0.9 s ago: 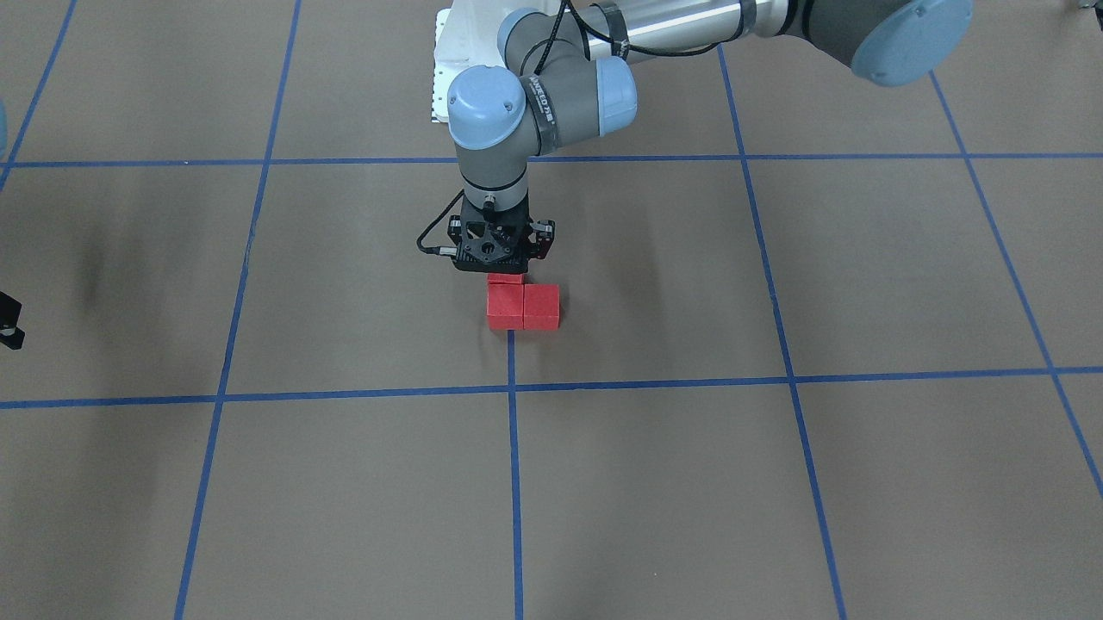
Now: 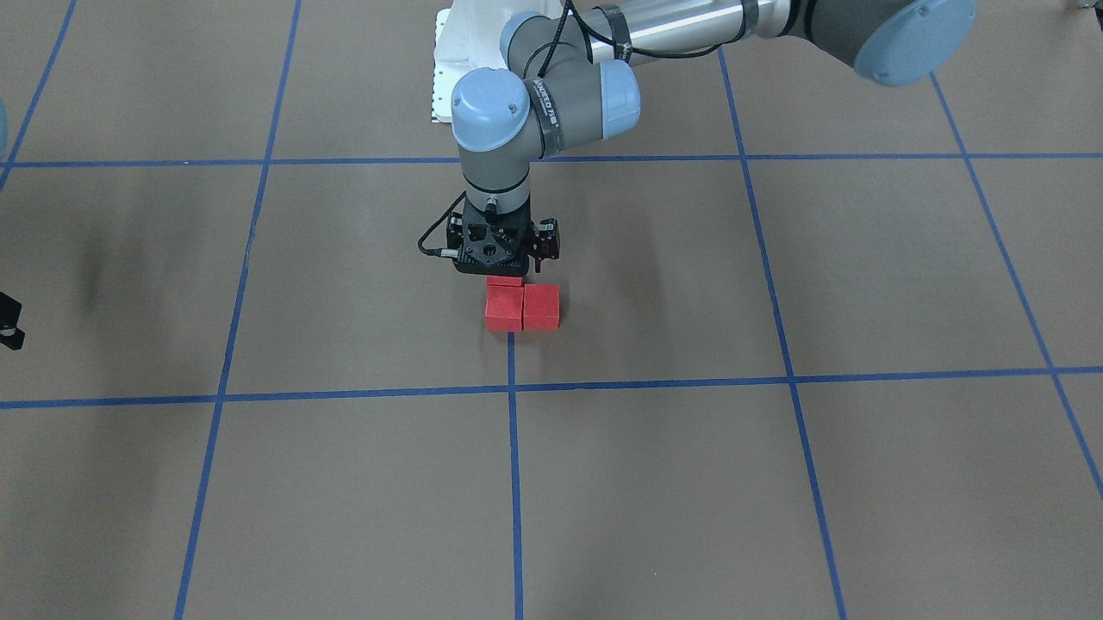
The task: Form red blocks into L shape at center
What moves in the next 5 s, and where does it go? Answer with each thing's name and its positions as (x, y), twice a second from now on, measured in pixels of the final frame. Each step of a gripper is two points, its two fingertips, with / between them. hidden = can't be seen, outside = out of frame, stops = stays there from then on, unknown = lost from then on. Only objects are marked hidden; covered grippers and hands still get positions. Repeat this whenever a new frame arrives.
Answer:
robot's left gripper: (535, 271)/(481, 266) (539, 270)/(479, 264) (653, 287)/(588, 276) (905, 289)/(830, 273) outside/(1025, 246) outside outside stops
robot's right gripper: (21, 344)/outside (20, 344)/outside outside outside outside outside outside outside outside stops

